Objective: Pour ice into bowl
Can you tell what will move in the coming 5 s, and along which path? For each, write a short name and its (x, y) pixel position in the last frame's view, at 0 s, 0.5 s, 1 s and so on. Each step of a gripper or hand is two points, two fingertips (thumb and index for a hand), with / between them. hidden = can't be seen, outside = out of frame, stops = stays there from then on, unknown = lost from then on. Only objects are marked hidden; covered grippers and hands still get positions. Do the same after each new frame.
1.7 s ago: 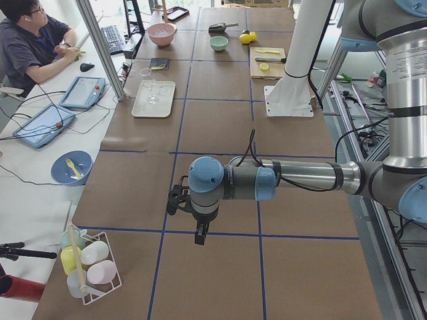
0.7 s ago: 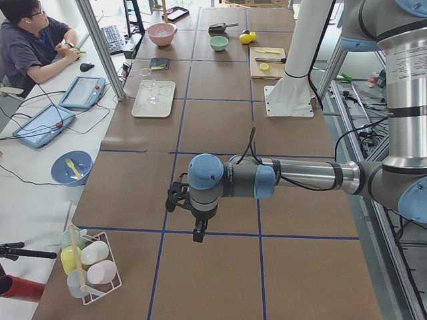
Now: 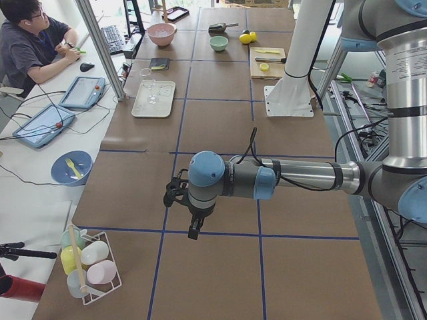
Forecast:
light green bowl: (219, 43) (219, 43) (219, 43) (219, 43) (219, 43) (220, 43) (220, 43) (215, 44) (210, 60) (210, 75) (210, 89)
hand on the left: (75, 49)/(81, 52) (75, 49)/(81, 52) (75, 49)/(81, 52) (75, 49)/(81, 52) (75, 49)/(81, 52) (75, 49)/(81, 52) (75, 49)/(81, 52) (75, 49)/(80, 53) (70, 41)/(75, 45) (57, 31)/(63, 34) (43, 22)/(49, 22)
robot's right gripper: (218, 4)/outside (215, 13)/(213, 8) (217, 26)/(215, 22) (220, 38)/(218, 33) (220, 41)/(219, 36) (219, 40)/(219, 38) (219, 39)/(219, 39) (215, 40)/(214, 40) (209, 54)/(209, 54) (212, 74)/(212, 74) (212, 88)/(212, 87)

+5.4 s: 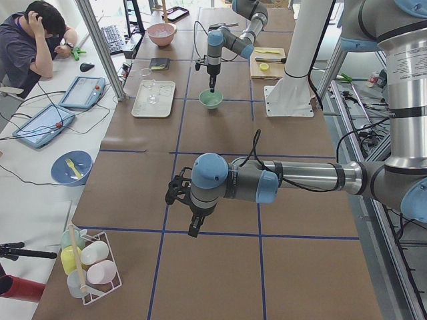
hand on the left: (32, 15)/(39, 14) (33, 16)/(39, 14) (34, 16)/(40, 15) (35, 16)/(41, 15) (35, 17)/(41, 15) (35, 17)/(41, 16) (35, 17)/(42, 16) (37, 18)/(45, 17) stops
robot's left gripper: (195, 231)/(204, 207) (195, 231)/(204, 207) (195, 232)/(204, 208) (195, 232)/(204, 208) (183, 223)/(194, 200) (159, 197)/(176, 179) (161, 174)/(177, 158) (171, 166)/(183, 150) (184, 170)/(191, 153) (197, 178)/(201, 161) (202, 183)/(205, 166)
robot's right gripper: (212, 91)/(212, 91) (213, 95)/(213, 94) (210, 94)/(211, 91) (195, 74)/(196, 66) (191, 44)/(190, 37) (199, 20)/(196, 14) (211, 10)/(209, 4) (213, 10)/(211, 4) stops

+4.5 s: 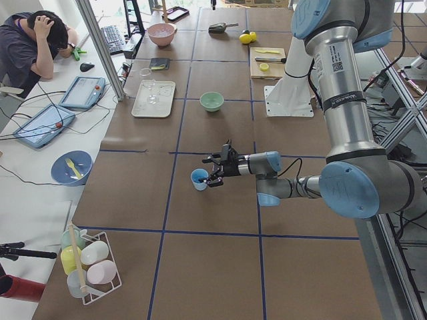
light blue cup: (199, 179) (199, 179) (199, 179) (199, 179) (199, 180) (198, 180) (197, 180) (196, 180) (194, 177) (193, 170) (193, 145)
robot's left gripper: (198, 179)/(202, 162) (203, 183)/(206, 166) (204, 184)/(207, 168) (204, 187)/(206, 172) (203, 189)/(205, 174) (198, 194)/(201, 178) (196, 194)/(199, 178) (192, 193)/(194, 178) (191, 191)/(193, 176) (189, 184)/(191, 173) (187, 166)/(191, 157)

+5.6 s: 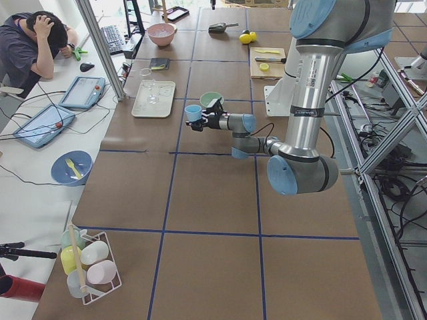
light blue cup: (193, 113) (197, 106) (201, 99) (201, 99) (200, 100) (203, 99) (205, 99) (206, 97) (204, 93) (200, 100) (195, 111)
robot's left gripper: (187, 126)/(193, 118) (187, 111)/(193, 107) (191, 102)/(197, 104) (193, 98)/(199, 104) (193, 96)/(197, 105) (193, 95)/(196, 106) (201, 93)/(203, 104) (201, 93)/(203, 104) (198, 86)/(200, 97) (185, 87)/(189, 96) (178, 106)/(186, 110)

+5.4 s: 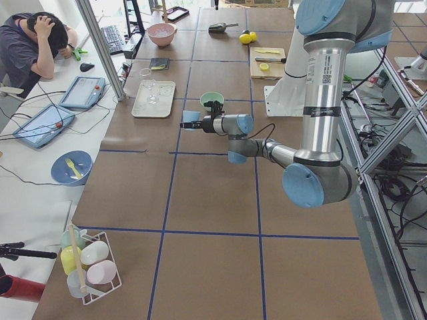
light blue cup: (191, 120) (191, 139) (191, 157) (191, 176) (199, 177) (204, 178) (204, 179) (204, 179) (205, 180) stops
robot's left gripper: (183, 132)/(191, 131) (190, 163)/(196, 154) (186, 182)/(189, 169) (187, 187)/(189, 175) (196, 187)/(198, 175) (199, 189)/(201, 177) (199, 189)/(201, 177) (200, 190)/(203, 174) (199, 189)/(201, 172) (199, 185)/(201, 168) (197, 178)/(201, 161)

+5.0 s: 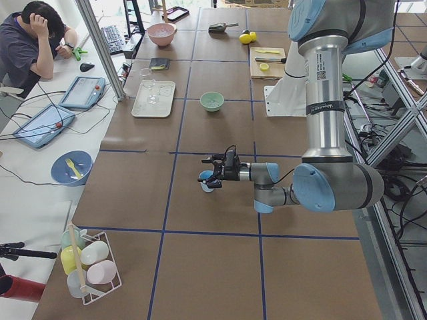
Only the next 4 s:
hand on the left: (31, 17)/(38, 15) (74, 41)/(82, 46) (81, 45)/(89, 49) stops
robot's left gripper: (197, 179)/(201, 162) (185, 177)/(192, 162) (165, 178)/(177, 166) (136, 185)/(152, 174) (155, 219)/(165, 198) (184, 234)/(187, 209) (185, 233)/(188, 208) (187, 240)/(190, 215) (188, 240)/(192, 215)
robot's right gripper: (216, 8)/(217, 2) (216, 8)/(216, 2) (216, 8)/(216, 2) (215, 8)/(216, 2) (215, 8)/(215, 2) (210, 6)/(209, 1) (206, 12)/(204, 8) (207, 30)/(205, 26) (214, 58)/(213, 51)

